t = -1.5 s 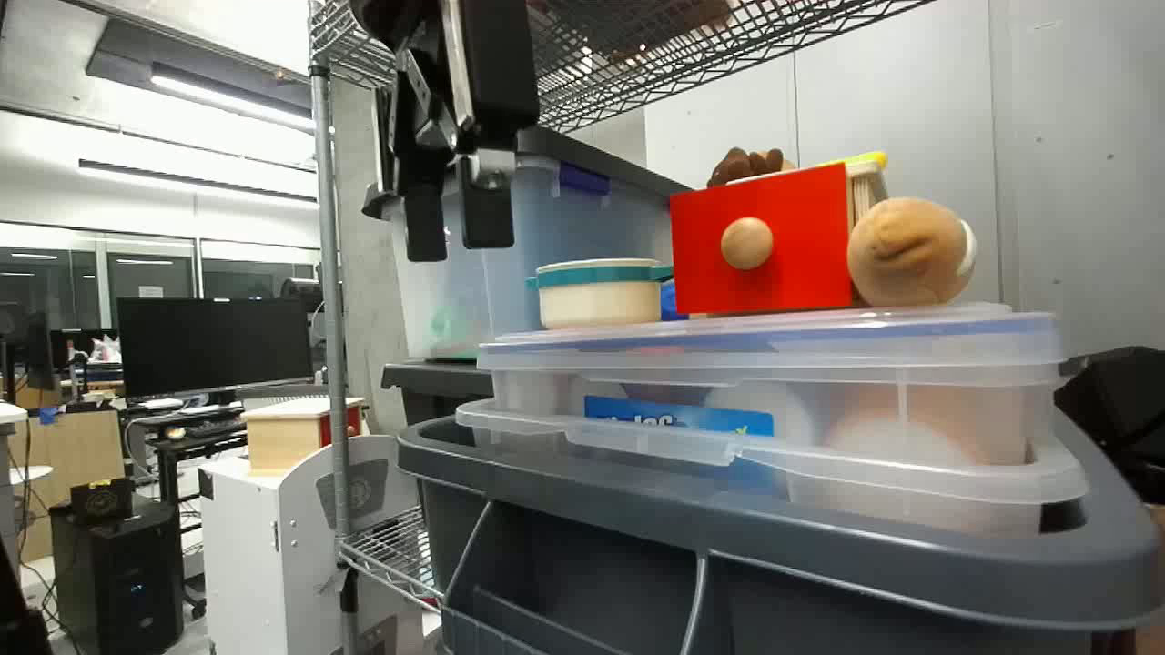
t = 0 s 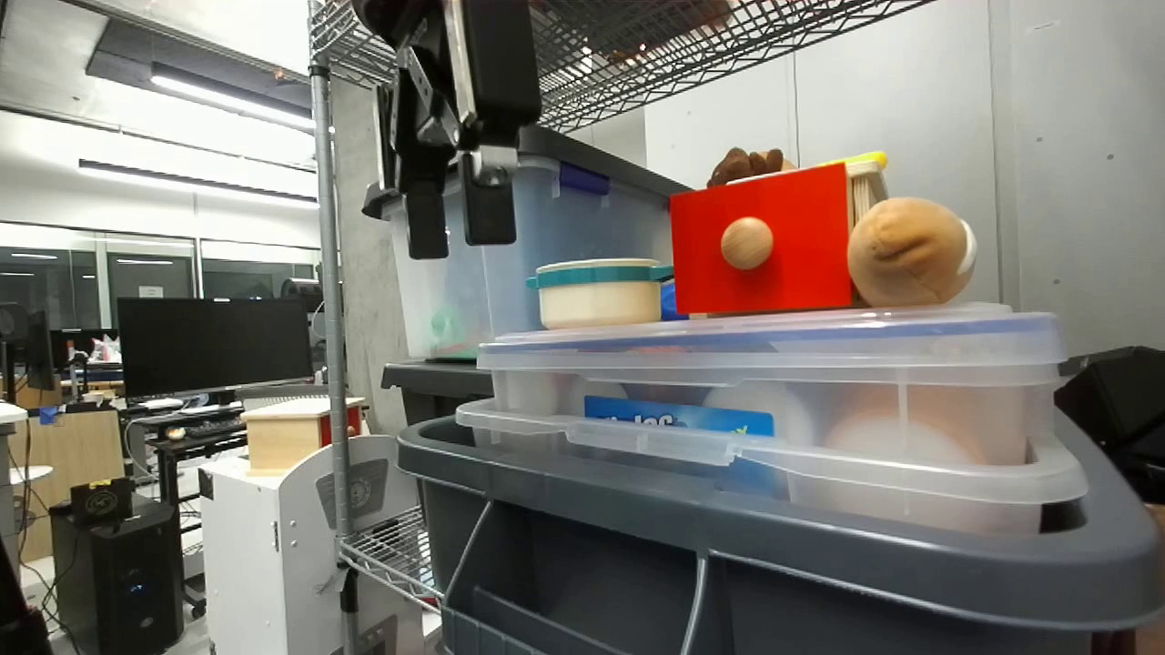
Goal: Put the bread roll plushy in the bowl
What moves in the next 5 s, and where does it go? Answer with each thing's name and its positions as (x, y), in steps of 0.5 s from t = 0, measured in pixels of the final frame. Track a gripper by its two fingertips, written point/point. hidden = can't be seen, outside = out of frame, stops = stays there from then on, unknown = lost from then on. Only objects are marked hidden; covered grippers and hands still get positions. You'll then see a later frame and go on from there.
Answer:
gripper: (491, 247)/(432, 260) (491, 247)/(432, 260) (493, 250)/(429, 264) (500, 257)/(426, 269) (529, 220)/(448, 242) (604, 166)/(500, 212) (832, 124)/(644, 199) (1018, 144)/(771, 217) (1033, 128)/(791, 197) (1071, 189)/(817, 238) (1135, 219)/(864, 263)

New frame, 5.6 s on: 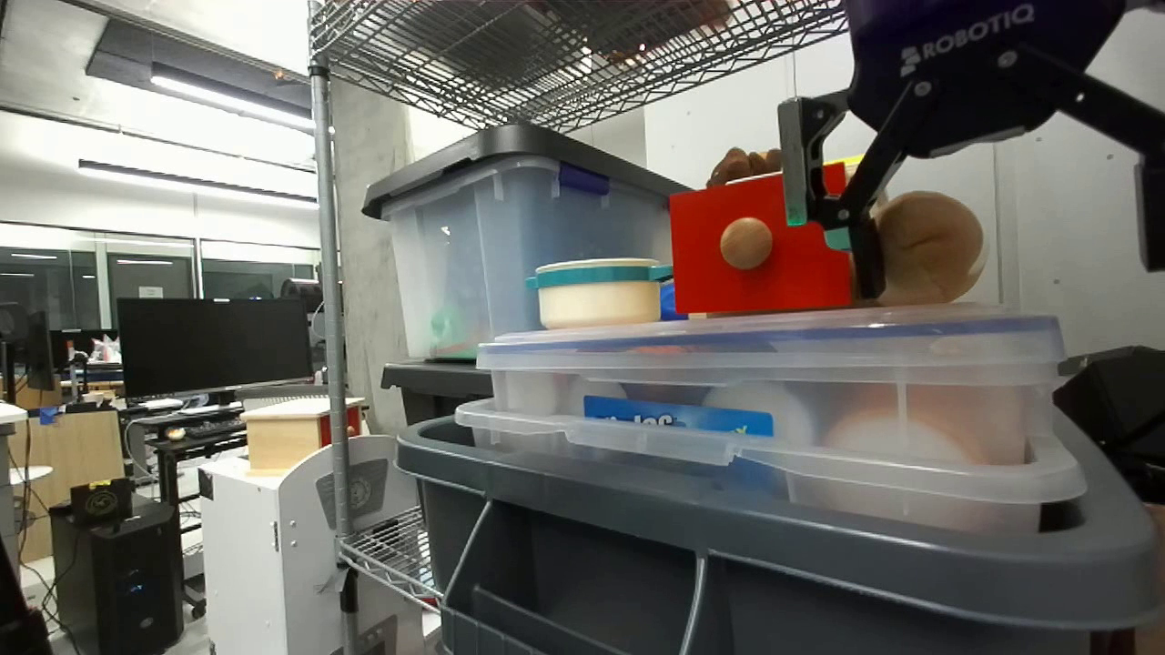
tan bread roll plushy: (919, 249) (921, 251) (923, 252) (926, 253) (948, 252) (970, 250) (986, 235) (966, 127) (917, 55) (788, 83) (683, 111)
gripper: (1148, 275)/(884, 301) (1130, 215)/(876, 255) (1124, 193)/(872, 237) (1134, 211)/(889, 250) (1074, 253)/(944, 270) (1016, 275)/(1001, 276) (1015, 252)/(1002, 253) (980, 135)/(967, 138) outside (778, 30)/(770, 33) (656, 97)/(650, 99)

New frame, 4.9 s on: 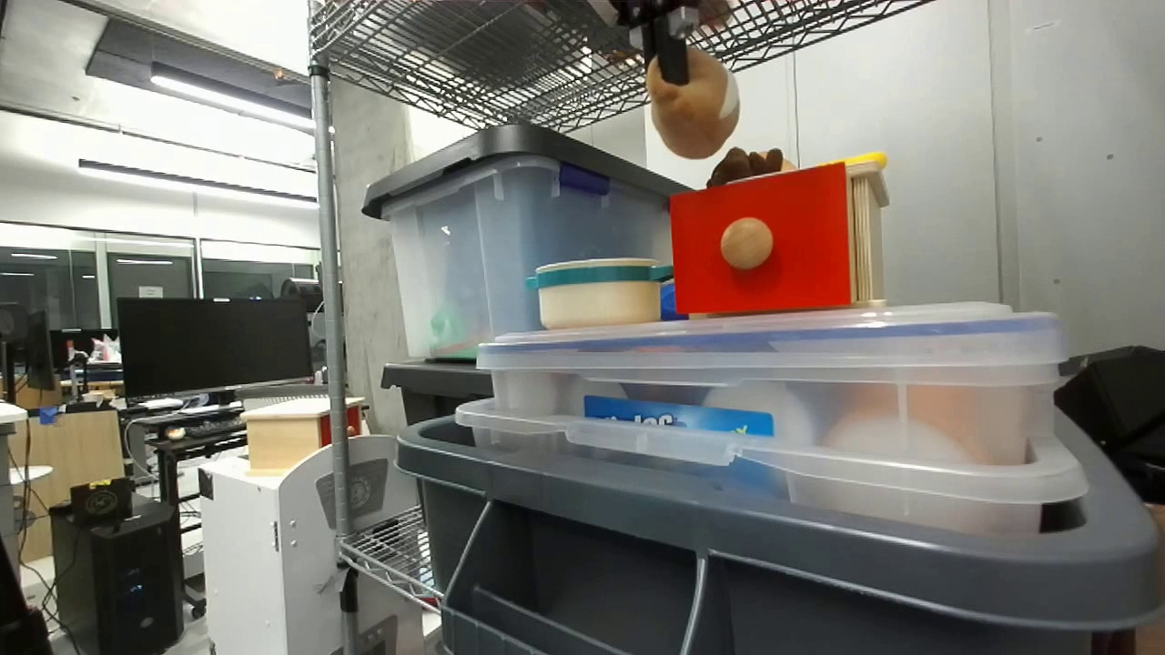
tan bread roll plushy: (694, 104) (655, 132) (643, 162) (643, 193) (643, 223) (617, 239) stops
gripper: (673, 89)/(666, 91) (634, 113)/(628, 114) (605, 175)/(601, 176) (620, 207)/(616, 207) (630, 202)/(615, 203) (645, 181)/(591, 187) (641, 155)/(571, 166) (577, 102)/(517, 125) (469, 43)/(422, 84) (424, 30)/(384, 108) (463, 49)/(413, 136)

